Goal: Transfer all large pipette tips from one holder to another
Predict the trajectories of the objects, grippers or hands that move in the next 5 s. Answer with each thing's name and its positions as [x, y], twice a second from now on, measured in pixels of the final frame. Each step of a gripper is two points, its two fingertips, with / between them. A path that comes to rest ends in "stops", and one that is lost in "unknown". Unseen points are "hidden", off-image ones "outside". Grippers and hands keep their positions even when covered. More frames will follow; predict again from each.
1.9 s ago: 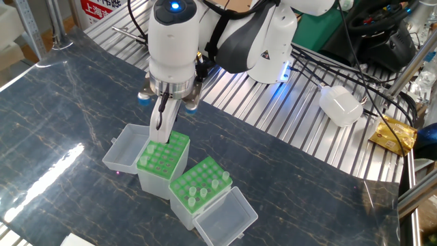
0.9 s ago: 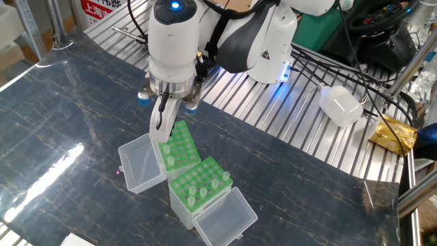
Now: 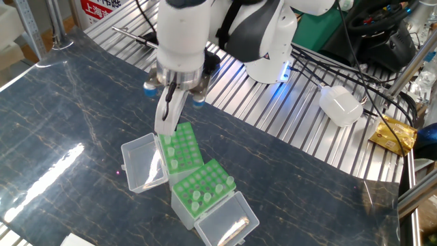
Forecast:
large translucent pipette tip: hidden hidden [174, 134] [176, 127] [177, 122] [178, 119] [180, 116] [184, 111] [188, 114] [193, 119] [198, 122]
gripper: [176, 127]/[175, 128] [177, 122]/[176, 124] [177, 116]/[177, 118] [179, 107]/[179, 109] [179, 98]/[179, 99] [180, 96]/[180, 98] [181, 95]/[181, 96] [184, 87]/[183, 89] [189, 89]/[188, 91] [196, 97]/[195, 99] [199, 99]/[198, 101]

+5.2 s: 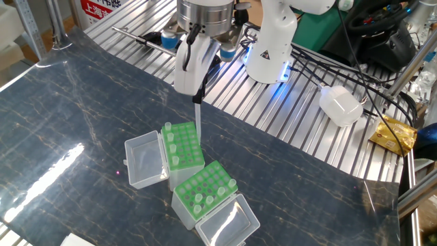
large translucent pipette tip: [199, 123] [199, 122] [197, 122] [202, 124] [205, 126] [208, 132] [209, 137] [213, 148] [216, 152] [219, 157] [219, 158]
gripper: [199, 99]/[199, 101] [200, 99]/[199, 101] [198, 98]/[198, 100] [200, 99]/[200, 101] [207, 103]/[206, 105] [210, 109]/[210, 111] [213, 118]/[212, 121] [215, 125]/[215, 127] [220, 133]/[219, 135] [223, 137]/[223, 139] [225, 137]/[224, 139]

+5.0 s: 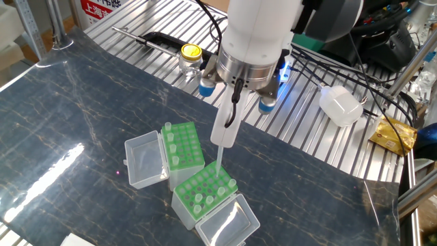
large translucent pipette tip: [219, 158] [218, 158] [217, 159] [216, 157] [216, 156] [215, 154] [215, 152] [215, 149] [214, 152] [213, 155] [212, 157]
gripper: [225, 137]/[224, 139] [223, 138]/[223, 140] [223, 138]/[222, 140] [222, 140]/[221, 142] [221, 139]/[221, 141] [220, 135]/[220, 137] [220, 133]/[219, 135] [220, 131]/[219, 133] [220, 132]/[219, 134] [217, 135]/[217, 137] [215, 139]/[215, 140]

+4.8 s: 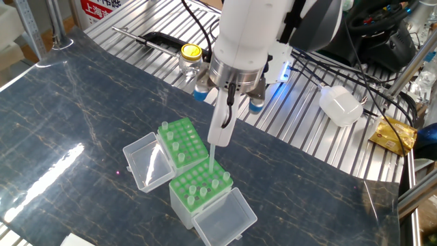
large translucent pipette tip: [212, 156] [212, 158] [212, 161] [212, 163] [212, 165] [211, 177] stops
gripper: [216, 137]/[215, 139] [214, 142]/[214, 144] [214, 144]/[214, 146] [214, 145]/[214, 146] [214, 144]/[214, 146] [214, 144]/[214, 146] [214, 144]/[214, 146] [217, 133]/[209, 160] [205, 132]/[204, 161] [196, 130]/[199, 159] [197, 130]/[206, 158]

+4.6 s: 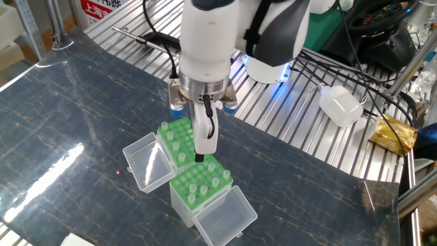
gripper: [196, 130]/[200, 159] [197, 129]/[206, 157] [200, 129]/[211, 156] [204, 126]/[217, 152] [204, 126]/[217, 152] [204, 126]/[217, 152] [212, 138]/[212, 138] [217, 142]/[217, 142] [217, 145]/[217, 145] [213, 148]/[213, 148] [207, 152]/[207, 152]

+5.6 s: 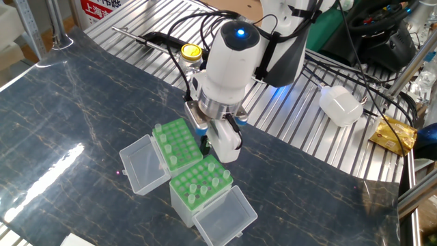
gripper: [205, 153]/[205, 153] [205, 152]/[205, 152] [205, 150]/[205, 150] [203, 147]/[203, 147] [203, 148]/[203, 148] [208, 146]/[208, 146] [217, 141]/[217, 141] [210, 143]/[210, 143] [204, 145]/[204, 145] [193, 147]/[193, 147] [184, 150]/[184, 150]

